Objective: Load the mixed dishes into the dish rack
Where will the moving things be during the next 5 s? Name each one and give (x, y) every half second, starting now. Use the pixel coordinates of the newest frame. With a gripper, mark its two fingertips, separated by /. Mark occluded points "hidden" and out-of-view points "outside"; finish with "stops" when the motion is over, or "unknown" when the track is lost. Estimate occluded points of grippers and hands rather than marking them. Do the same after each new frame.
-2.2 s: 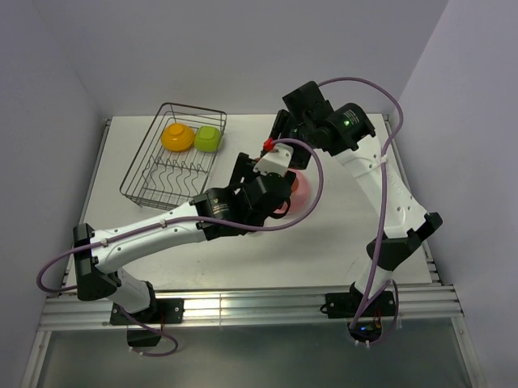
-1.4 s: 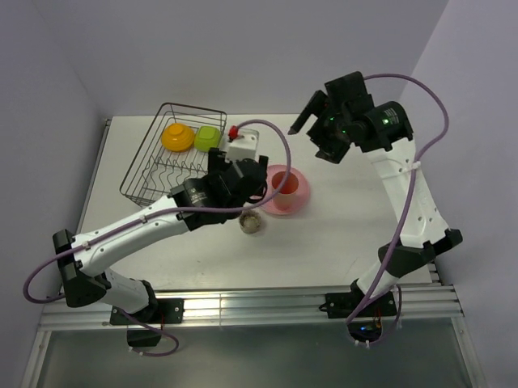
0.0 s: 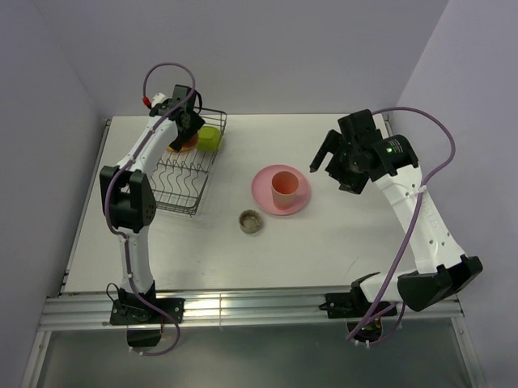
small red-orange bowl: (188, 141) (193, 146) (196, 149) (197, 152) (198, 153) (198, 153) (198, 153) (197, 153) (197, 153) hidden hidden
tall pink cup: (285, 189) (285, 189) (285, 189) (285, 189) (285, 189) (285, 189) (285, 189) (285, 189) (282, 182) (276, 172) (268, 174)
robot's left gripper: (180, 146)/(195, 129) (187, 156)/(201, 139) (190, 160)/(204, 143) (192, 163)/(205, 146) (191, 163)/(206, 144) (192, 159)/(207, 140) (189, 154)/(206, 133) (173, 157)/(193, 134) (179, 171)/(200, 152) (222, 168)/(235, 155) (240, 167)/(243, 153)
robot's right gripper: (314, 170)/(341, 186) (319, 170)/(345, 187) (321, 173)/(347, 190) (322, 174)/(348, 191) (322, 176)/(348, 193) (320, 179)/(346, 195) (302, 183)/(327, 193) (289, 189)/(310, 196) (292, 190)/(292, 190) (302, 168)/(302, 168) (284, 183)/(284, 183)

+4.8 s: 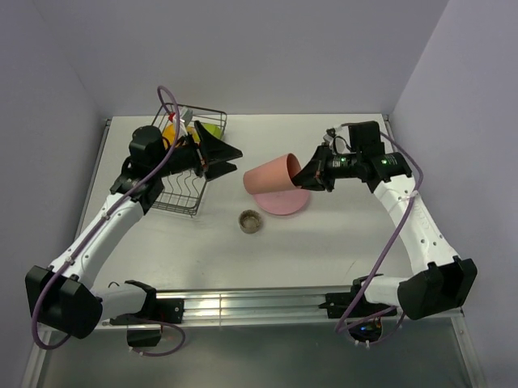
tall pink cup: (273, 175) (262, 173) (260, 169) (260, 165) (261, 167) (262, 169) (260, 167) (239, 154) (181, 129) (157, 129) (170, 143)
robot's left gripper: (235, 167)/(241, 153) (253, 172)/(254, 158) (258, 179)/(248, 167) (261, 180)/(254, 168) (262, 179)/(259, 167) (262, 180)/(257, 169) (261, 174)/(258, 166) (235, 159)/(232, 151) (164, 131)/(177, 116) (142, 132)/(162, 122) (161, 146)/(181, 140)
robot's right gripper: (290, 183)/(290, 183) (278, 182)/(278, 182) (276, 177)/(276, 177) (275, 175)/(275, 175) (275, 176)/(275, 176) (276, 181)/(277, 181) (276, 180)/(276, 180) (281, 163)/(290, 183) (288, 174)/(300, 194) (288, 188)/(302, 207) (288, 192)/(302, 210)

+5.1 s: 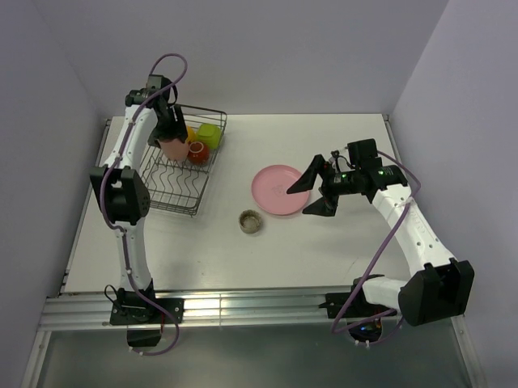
small speckled cup: (250, 221) (250, 221) (250, 221) (250, 221) (250, 221) (249, 221) (246, 219) (243, 217) (240, 213) (234, 197) (230, 187)
robot's left gripper: (161, 146)/(182, 141) (159, 150)/(179, 146) (159, 152)/(180, 148) (157, 154)/(182, 149) (149, 155)/(176, 148) (146, 162)/(173, 148) (157, 172)/(180, 157) (154, 180)/(178, 165) (166, 186)/(187, 174) (199, 182)/(208, 177) (217, 176)/(220, 183)
robot's right gripper: (288, 192)/(302, 211) (288, 194)/(303, 213) (287, 197)/(304, 215) (272, 210)/(294, 220) (264, 218)/(286, 223) (260, 225)/(271, 226) (251, 220)/(260, 221) (245, 217)/(253, 218) (250, 219)/(250, 219) (240, 207)/(240, 207) (231, 197)/(231, 197)

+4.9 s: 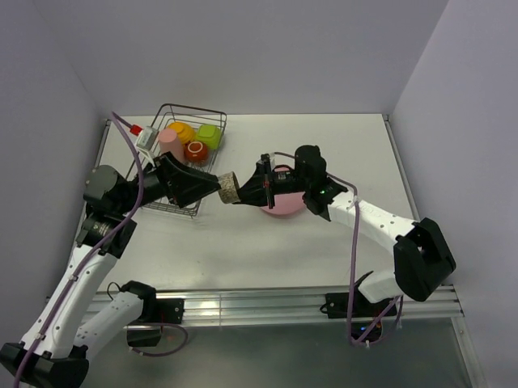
small speckled cup: (229, 188) (234, 180) (230, 182) (227, 183) (226, 180) (224, 175) (223, 176) (218, 174) (223, 178) stops
robot's left gripper: (216, 178)/(220, 184) (220, 175)/(224, 181) (227, 175)/(230, 180) (227, 176)/(230, 180) (227, 175)/(231, 178) (223, 169)/(228, 172) (224, 173)/(230, 177) (225, 181)/(232, 185) (223, 178)/(231, 183) (224, 177)/(230, 181) (226, 176)/(231, 179)
robot's right gripper: (231, 198)/(231, 199) (233, 191)/(233, 192) (226, 193)/(226, 194) (225, 193)/(225, 194) (224, 191)/(224, 192) (220, 185)/(220, 186) (218, 184)/(219, 185) (219, 182)/(219, 184) (225, 187)/(225, 188) (227, 189)/(227, 190) (227, 181)/(230, 197)

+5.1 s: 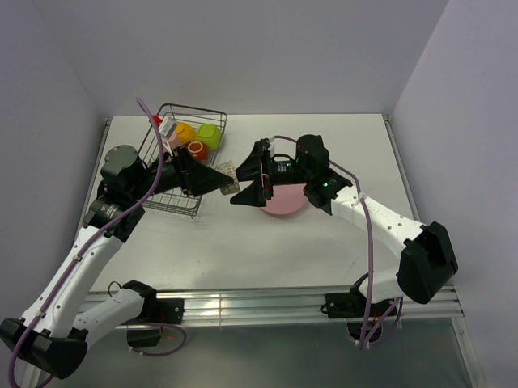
small speckled cup: (227, 178) (192, 173) (171, 175) (162, 182) (160, 186) (161, 191) (162, 193) (162, 202) stops
robot's left gripper: (225, 175)/(231, 178) (180, 161)/(194, 151) (157, 176)/(169, 158) (152, 189)/(161, 171) (153, 193)/(163, 176) (154, 200)/(163, 184) (156, 201)/(165, 185) (152, 206)/(164, 184) (153, 203)/(164, 181) (171, 177)/(182, 157) (180, 163)/(194, 148)
robot's right gripper: (227, 179)/(231, 199) (265, 171)/(274, 191) (272, 183)/(285, 200) (278, 188)/(291, 204) (286, 184)/(298, 201) (289, 186)/(301, 203) (291, 189)/(303, 206) (291, 191)/(304, 207) (294, 195)/(309, 211) (302, 204)/(316, 216) (301, 195)/(312, 203)

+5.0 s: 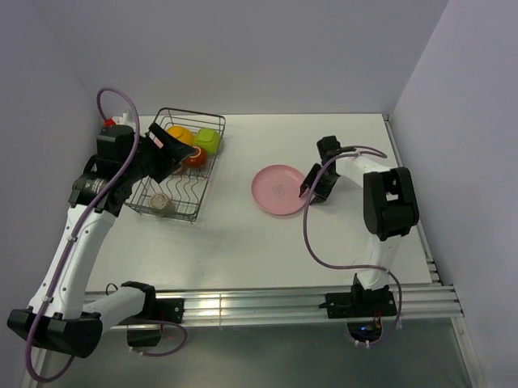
pink plate: (281, 189) (278, 182) (272, 172) (248, 172) (228, 169) (200, 164) (145, 151) (159, 149) (170, 158) (177, 165) (184, 173)
robot's left gripper: (179, 164)/(193, 149) (183, 170)/(197, 158) (203, 175)/(215, 165) (215, 175)/(227, 166) (216, 171)/(218, 170) (159, 159)/(163, 158) (116, 153)/(120, 152) (136, 144)/(141, 144) (151, 148)/(155, 149) (160, 152)/(164, 153) (168, 155)/(172, 156)
robot's right gripper: (301, 197)/(310, 203) (303, 194)/(303, 194) (299, 187)/(299, 187) (278, 185)/(278, 185) (266, 178)/(282, 187) (272, 180)/(291, 188) (285, 183)/(304, 191) (290, 185)/(309, 193) (294, 190)/(313, 199) stops

